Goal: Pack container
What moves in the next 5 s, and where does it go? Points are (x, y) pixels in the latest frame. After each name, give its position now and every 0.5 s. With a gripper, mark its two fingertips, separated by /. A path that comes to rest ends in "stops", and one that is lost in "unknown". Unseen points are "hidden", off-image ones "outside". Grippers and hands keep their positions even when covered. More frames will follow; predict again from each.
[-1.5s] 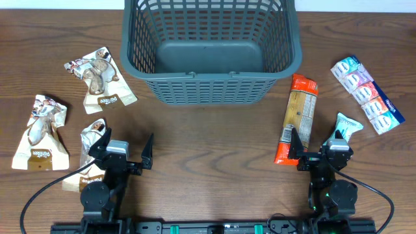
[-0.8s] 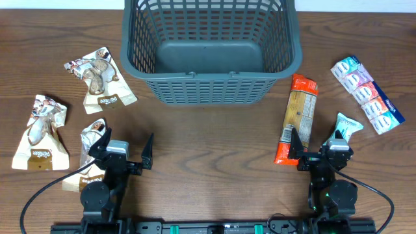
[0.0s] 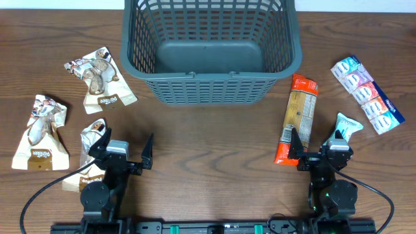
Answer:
orange spaghetti pack: (297, 120) (297, 120) (297, 120) (297, 120) (297, 120) (297, 120) (297, 120) (297, 120) (301, 109) (312, 76) (344, 35)
robot's left gripper: (112, 129)/(147, 135) (112, 129)/(148, 135) (108, 135)/(143, 137) (96, 134)/(134, 133) (97, 137)/(134, 135) (90, 135)/(129, 133) (90, 135)/(128, 132) (89, 131)/(128, 128) stops
robot's right gripper: (298, 130)/(332, 132) (297, 131)/(332, 131) (303, 130)/(337, 132) (318, 140)/(359, 147) (316, 103)/(355, 113) (295, 92)/(324, 105) (295, 98)/(323, 110) (289, 113)/(315, 123) (302, 115)/(303, 115) (309, 89)/(310, 89) (349, 1)/(351, 1)

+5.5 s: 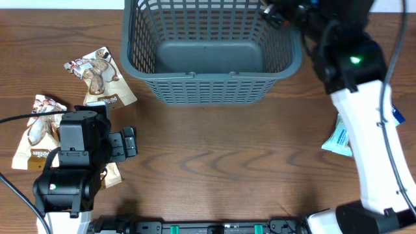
orange spaghetti pack: hidden (222, 44) (221, 67) (216, 70) stops
small teal packet: (342, 134) (342, 134) (342, 134) (342, 134) (342, 134) (342, 134) (342, 134) (342, 135) (342, 131) (348, 40) (272, 29)
robot's right gripper: outside (219, 47)/(220, 46) (217, 70)/(223, 55) (245, 2)/outside (382, 49)/outside (356, 102)/(386, 121) (337, 120)/(362, 137) (337, 127)/(352, 136) (340, 130)/(340, 130) (345, 36)/(345, 36) (258, 34)/(260, 29)

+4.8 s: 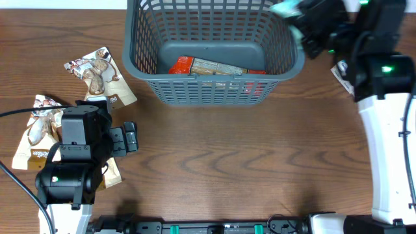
small teal packet: (292, 19) (242, 44) (239, 53) stops
colourful tissue multipack: (367, 95) (367, 95) (367, 95) (367, 95) (367, 95) (367, 95) (367, 95) (368, 94) (354, 76) (351, 28) (313, 17)
robot's right gripper: (291, 14)/(291, 14) (245, 47)/(246, 42) (239, 75)/(246, 55) (261, 14)/outside (396, 41)/outside (370, 76)/(399, 69) (357, 89)/(381, 82) (352, 96)/(370, 91) (351, 83)/(354, 82) outside outside

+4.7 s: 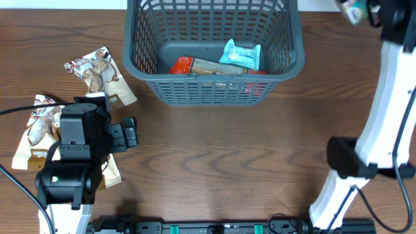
colourful tissue multipack: (354, 3) (286, 27) (218, 51) (203, 55) stops
robot's left gripper: (92, 124)/(130, 121) (92, 124)/(130, 121) (92, 124)/(130, 121) (92, 125)/(130, 123) (35, 100)/(79, 86) (44, 80)/(81, 69) (52, 56)/(85, 46) (72, 75)/(101, 66) (81, 77)/(105, 67) (82, 77)/(106, 67) (90, 74)/(101, 70)
robot's right gripper: outside (208, 18)/(209, 12) (202, 56)/(206, 37) (222, 14)/outside (350, 12)/(392, 12) (315, 57)/(344, 62) (303, 69)/(331, 72) (303, 68)/(331, 72) (303, 69)/(331, 73) (303, 73)/(330, 76) (303, 74)/(330, 77)

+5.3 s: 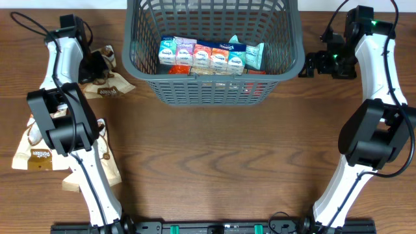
beige and brown snack pouch: (104, 73) (88, 47) (123, 35) (187, 25) (205, 40) (206, 49) stops
robot's left gripper: (97, 78)/(98, 77) (80, 44)/(82, 43) (94, 7)/(97, 8) outside (202, 19)/(206, 31) (186, 8)/(195, 26) (42, 39)/(98, 62) (19, 116)/(71, 113) (64, 133)/(100, 130) (76, 133)/(109, 130) (76, 149)/(107, 142)

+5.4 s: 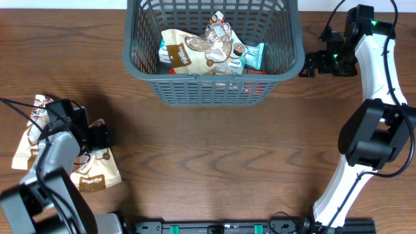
beige and brown snack pouch: (203, 47) (203, 47) (203, 47) (203, 47) (203, 47) (205, 49) (207, 53) (204, 66) stops
beige and brown snack pouch: (94, 158) (94, 157) (94, 163) (83, 98) (138, 10) (192, 31) (198, 60) (196, 63) stops
robot's left gripper: (76, 146)/(106, 139) (87, 141)/(102, 136) (91, 144)/(98, 141) (75, 71)/(83, 69) outside (210, 13)/(213, 19) (206, 44)/(211, 58) (191, 20)/(208, 54) (10, 15)/(73, 33) outside/(20, 86) (9, 105)/(47, 104)

